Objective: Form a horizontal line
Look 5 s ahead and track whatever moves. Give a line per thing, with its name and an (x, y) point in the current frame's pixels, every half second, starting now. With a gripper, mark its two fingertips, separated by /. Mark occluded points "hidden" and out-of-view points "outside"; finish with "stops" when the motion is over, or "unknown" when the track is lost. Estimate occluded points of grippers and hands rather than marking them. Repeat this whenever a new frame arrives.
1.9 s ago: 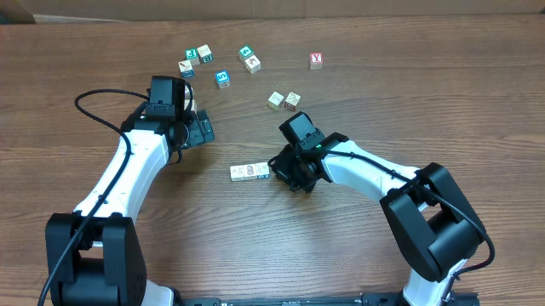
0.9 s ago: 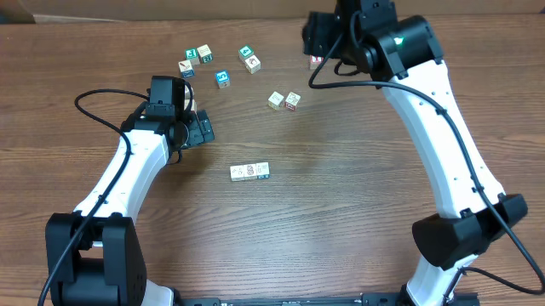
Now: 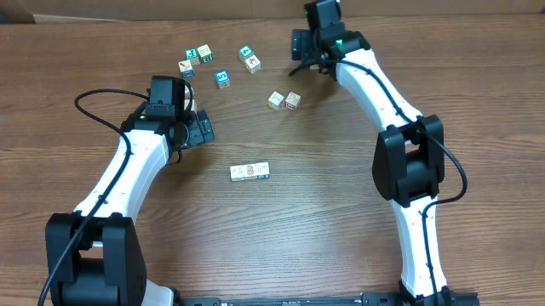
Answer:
red letter Y block: (316, 60) hidden hidden hidden (327, 83) (309, 116) (290, 148) (286, 160) stops
robot's right gripper: (303, 44)/(337, 44) (308, 59)/(331, 60) (315, 59)/(323, 59) (326, 39)/(334, 40) (323, 87)/(331, 89) (291, 141)/(299, 141) (284, 152)/(292, 152) (288, 159)/(296, 160) stops

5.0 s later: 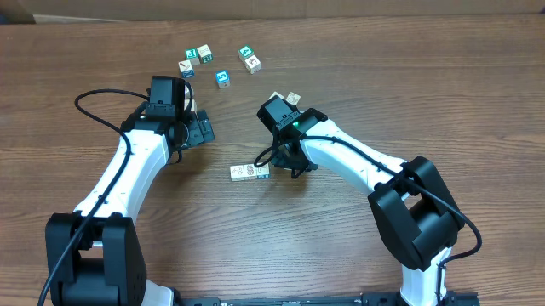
robot's right gripper: (286, 160)/(300, 161) (283, 160)/(302, 162) (287, 160)/(298, 161) (287, 162)/(295, 163) (286, 166)/(293, 166) (284, 166)/(291, 166) (278, 163)/(291, 162) (289, 150)/(304, 151) (306, 162)/(306, 162) (297, 168)/(297, 168) (294, 166)/(294, 166)

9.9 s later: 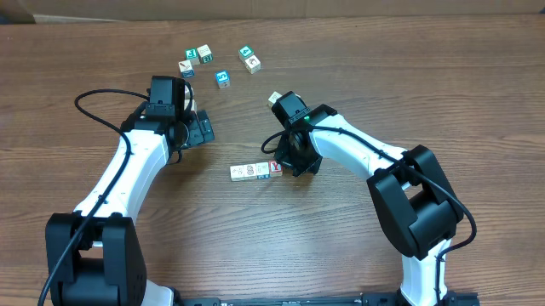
robot's right gripper: (289, 166)/(292, 167) (293, 163)/(296, 164) (308, 154)/(310, 155) (296, 144)/(329, 160) (294, 146)/(328, 163) (311, 141)/(347, 150) stops

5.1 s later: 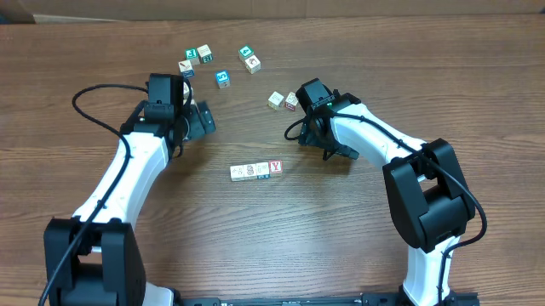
robot's left gripper: (169, 128)/(206, 115) (179, 142)/(217, 132) (178, 160)/(216, 155) (176, 192)/(213, 187) (170, 201)/(208, 195) (163, 202)/(201, 195) (157, 192)/(198, 187) (148, 179)/(194, 179) (143, 180)/(189, 178) stops

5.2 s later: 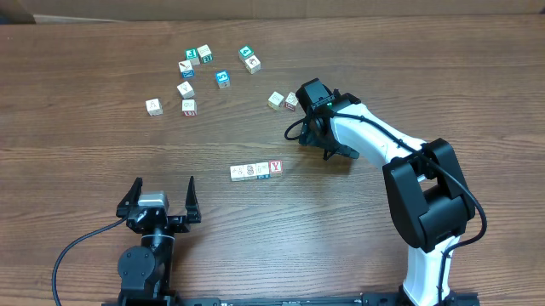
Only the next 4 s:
robot's right gripper: (315, 139)/(351, 147) (315, 139)/(351, 147) (315, 139)/(351, 147) (315, 139)/(351, 147) (310, 112)/(349, 117) (332, 97)/(372, 99) (366, 127)/(405, 132) (363, 143)/(402, 142) (369, 157)/(409, 153)

